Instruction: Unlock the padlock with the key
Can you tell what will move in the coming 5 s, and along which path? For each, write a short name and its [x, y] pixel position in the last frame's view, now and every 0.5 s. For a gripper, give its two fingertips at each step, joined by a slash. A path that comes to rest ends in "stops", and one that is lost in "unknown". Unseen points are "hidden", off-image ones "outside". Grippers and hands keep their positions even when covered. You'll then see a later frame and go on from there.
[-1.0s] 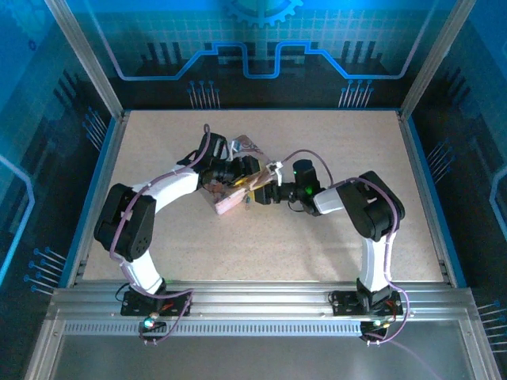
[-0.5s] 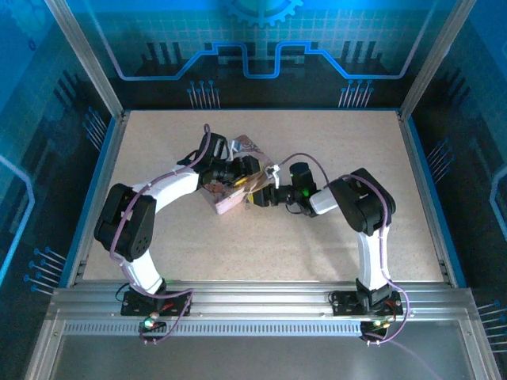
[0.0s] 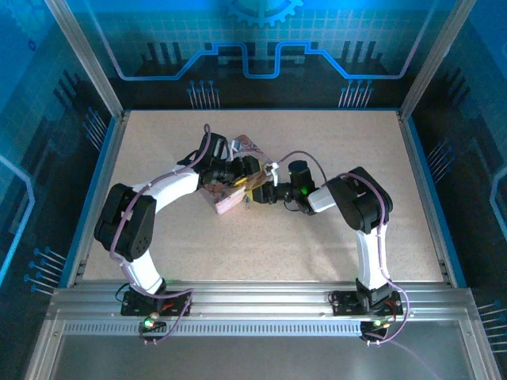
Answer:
small blue padlock with key: [247, 199] [246, 199] [248, 198] [251, 197] [253, 193] [259, 185] [269, 182] [290, 206] [304, 228] [302, 230] [301, 233]
robot's left gripper: [247, 177]/[260, 170] [247, 177]/[260, 170] [247, 177]/[260, 170] [247, 179]/[260, 173] [248, 181]/[261, 175] [247, 182]/[260, 177] [238, 182]/[256, 175] [206, 176]/[228, 170] [192, 176]/[215, 168] stops
robot's right gripper: [247, 194]/[251, 192] [249, 195]/[249, 194] [250, 194]/[250, 194] [254, 192]/[254, 192] [256, 189]/[256, 189] [262, 177]/[262, 177] [271, 174]/[272, 174] [295, 200]/[295, 200] [306, 224]/[306, 224] [301, 229]/[301, 229] [299, 228]/[299, 228]

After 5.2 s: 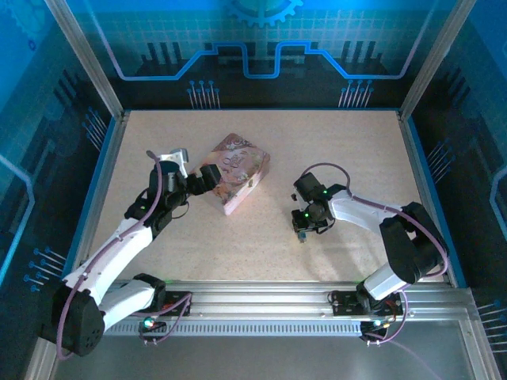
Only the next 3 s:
robot's left gripper: [192, 176]/[215, 169] [193, 179]/[217, 173] [183, 181]/[208, 173] [158, 188]/[186, 181] [152, 189]/[180, 184] [159, 187]/[186, 184] [162, 175]/[188, 173]
robot's right gripper: [298, 228]/[300, 228] [297, 209]/[305, 207] [327, 186]/[346, 182] [341, 198]/[370, 195] [341, 189]/[368, 188] [329, 183]/[354, 180] [326, 177]/[352, 172]

